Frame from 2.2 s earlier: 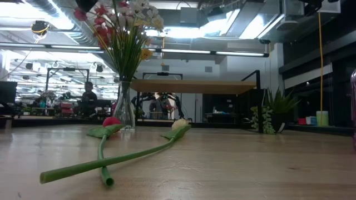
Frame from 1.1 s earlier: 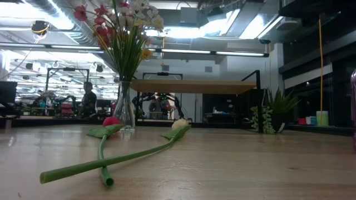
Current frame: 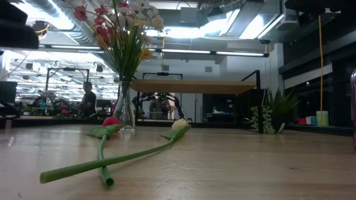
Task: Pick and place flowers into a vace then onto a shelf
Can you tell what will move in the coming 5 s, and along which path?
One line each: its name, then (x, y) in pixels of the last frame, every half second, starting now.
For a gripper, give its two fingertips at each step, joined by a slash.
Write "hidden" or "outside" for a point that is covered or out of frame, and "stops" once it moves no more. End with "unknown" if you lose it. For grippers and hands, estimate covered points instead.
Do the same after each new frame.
pink tulip: hidden hidden hidden hidden hidden (30, 128) (29, 128) (30, 128) (30, 128) (39, 130) (68, 33)
robot's left gripper: outside outside outside outside outside outside outside outside outside outside (16, 43)/(16, 42)

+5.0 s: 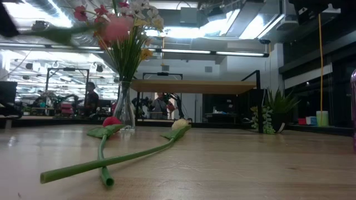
pink tulip: (68, 33) hidden hidden hidden hidden (186, 32) (195, 29) (203, 27) (207, 27) (211, 28) (225, 28)
robot's left gripper: (16, 43)/(16, 42) outside outside outside outside outside outside outside outside outside outside

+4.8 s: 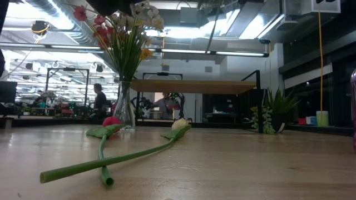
pink tulip: (214, 28) (243, 27) (273, 27) (291, 27) hidden hidden hidden hidden hidden hidden hidden
robot's right gripper: outside outside outside outside outside outside outside outside outside outside/(344, 1) outside

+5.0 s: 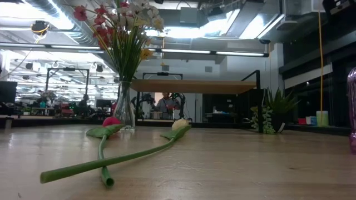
cream tulip: (133, 155) (133, 155) (133, 155) (133, 155) (133, 155) (133, 155) (133, 155) (133, 155) (133, 155) (122, 152) (136, 144)
robot's left gripper: outside (196, 10)/(196, 9) (176, 35)/(176, 34) (163, 43)/(163, 43) (157, 84)/(157, 84) (173, 91)/(175, 91) (166, 106)/(180, 105) (172, 126)/(190, 125) (161, 147)/(180, 148) (148, 156)/(156, 157) (151, 151)/(152, 151)
robot's right gripper: outside (333, 5)/(330, 6) (306, 21)/(305, 22) (294, 26)/(293, 26) (291, 27)/(291, 27) (292, 30)/(291, 30) (292, 32)/(292, 33) (293, 34)/(292, 34) (295, 34)/(294, 34) stops

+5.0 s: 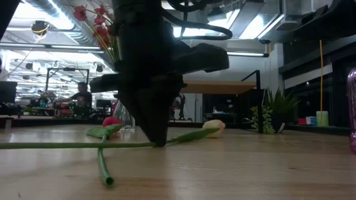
cream tulip: (136, 144) (142, 84) (151, 67) (163, 51) (184, 41) (197, 33) (197, 33) (202, 34) (220, 36) (237, 38) (241, 39)
robot's left gripper: (151, 151)/(152, 151) (152, 91)/(152, 91) (154, 51)/(154, 51) (149, 60)/(149, 60) (180, 55)/(180, 55) (201, 32)/(201, 32) (206, 19)/(206, 19) (208, 9)/(208, 9) (231, 17)/(231, 17) (250, 14)/(250, 14) (252, 4)/(252, 4)
robot's right gripper: (296, 34)/(295, 34) (297, 34)/(297, 34) (298, 35)/(297, 35) (298, 36)/(297, 36) (296, 27)/(296, 27) (291, 16)/(290, 16) (284, 2)/(284, 2) outside/(267, 3) (261, 3)/(257, 8) stops

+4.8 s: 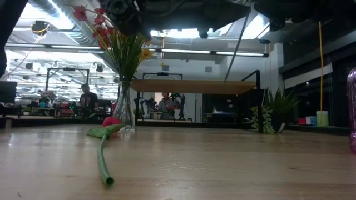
cream tulip: (240, 39) (243, 39) (244, 39) (245, 38) (244, 38) (244, 38) (252, 37) (280, 27) (307, 25) hidden hidden
robot's left gripper: (251, 9)/(251, 9) (254, 9)/(254, 9) (257, 5)/(257, 5) (257, 9)/(257, 9) (258, 6)/(259, 5) outside outside outside outside outside outside
robot's right gripper: (260, 2)/(255, 6) outside/(255, 1) outside/(251, 3) outside/(249, 2) (251, 0)/(251, 0) (251, 0)/(251, 0) outside outside outside outside outside

